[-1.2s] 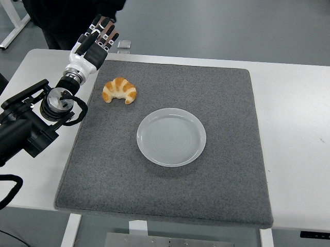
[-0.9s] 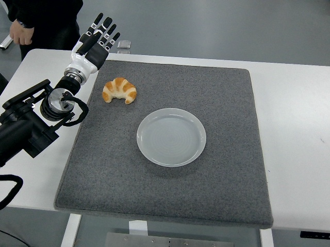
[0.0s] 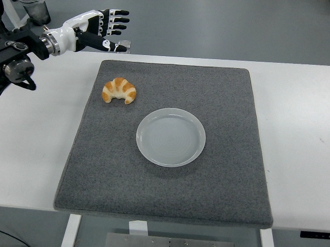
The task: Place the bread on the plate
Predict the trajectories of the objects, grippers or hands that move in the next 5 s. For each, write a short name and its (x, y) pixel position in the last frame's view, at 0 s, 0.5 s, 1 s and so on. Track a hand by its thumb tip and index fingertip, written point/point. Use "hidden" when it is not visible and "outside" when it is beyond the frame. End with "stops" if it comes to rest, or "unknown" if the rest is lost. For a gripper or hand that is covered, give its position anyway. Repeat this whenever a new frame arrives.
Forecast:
croissant bread: (119, 91) (119, 91) (119, 91) (119, 90) (120, 90) (119, 90) (119, 88) (123, 83) (127, 24) (162, 36) (176, 87)
black and white robot hand: (126, 49)/(128, 13) (108, 73)/(125, 38) (114, 94)/(129, 62) (121, 99)/(136, 71) (125, 100)/(138, 76) (125, 101)/(138, 82) (125, 98)/(136, 84) (128, 91)/(138, 78) (133, 35)/(145, 21) (164, 47)/(184, 37) (175, 97)/(196, 91)

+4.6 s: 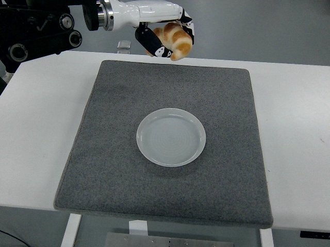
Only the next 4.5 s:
croissant bread: (171, 42) (177, 97) (174, 130) (169, 137) (167, 139) (168, 141) stops
black and white robot hand: (172, 54)/(193, 44) (176, 107)/(197, 102) (173, 139)/(192, 136) (168, 146)/(186, 143) (166, 148)/(188, 143) (171, 143)/(205, 127) (189, 91)/(220, 50) (156, 27)/(175, 1) (108, 17)/(119, 8) (86, 38)/(89, 20)

